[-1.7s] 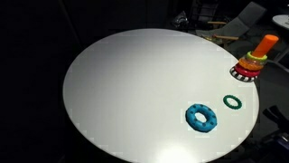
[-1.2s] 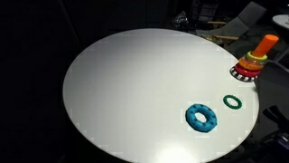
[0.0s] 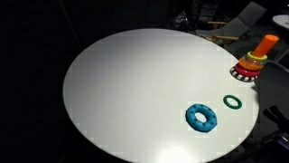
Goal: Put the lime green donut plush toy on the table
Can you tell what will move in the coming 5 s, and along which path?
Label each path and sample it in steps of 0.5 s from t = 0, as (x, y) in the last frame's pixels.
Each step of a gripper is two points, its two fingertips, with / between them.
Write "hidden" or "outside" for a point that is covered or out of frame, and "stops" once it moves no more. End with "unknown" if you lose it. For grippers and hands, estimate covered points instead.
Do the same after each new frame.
lime green ring: (257, 57) (257, 57) (257, 57) (257, 57) (257, 57) (257, 57) (257, 57) (256, 56) (255, 55) (255, 52) (259, 44)
gripper: outside outside outside outside/(276, 49) (281, 52)/(266, 55) (275, 55)/(260, 58) (270, 58)/(255, 61) (267, 58)/(253, 61) (263, 59)/(253, 61) (263, 56)/(253, 57) (268, 49)/(258, 50)

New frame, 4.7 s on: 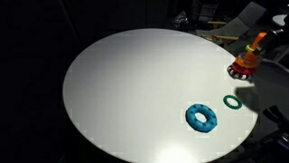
lime green ring: (256, 50) (262, 38) (265, 23) (260, 36) (255, 53) (250, 65) (246, 73) (244, 80) (245, 84) (246, 86) (246, 86)
gripper: (264, 53)/(254, 54) (272, 43)/(262, 43) (278, 30)/(268, 28) (275, 41)/(266, 40) (272, 59)/(263, 60) (261, 70)/(252, 71) (257, 78)/(247, 80) (257, 84)/(247, 86) (258, 86)/(248, 88) (262, 84)/(247, 87) (269, 80)/(254, 84)

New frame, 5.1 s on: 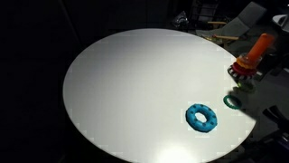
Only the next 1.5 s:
gripper: (273, 76)/(257, 81) outside/(272, 61) outside outside

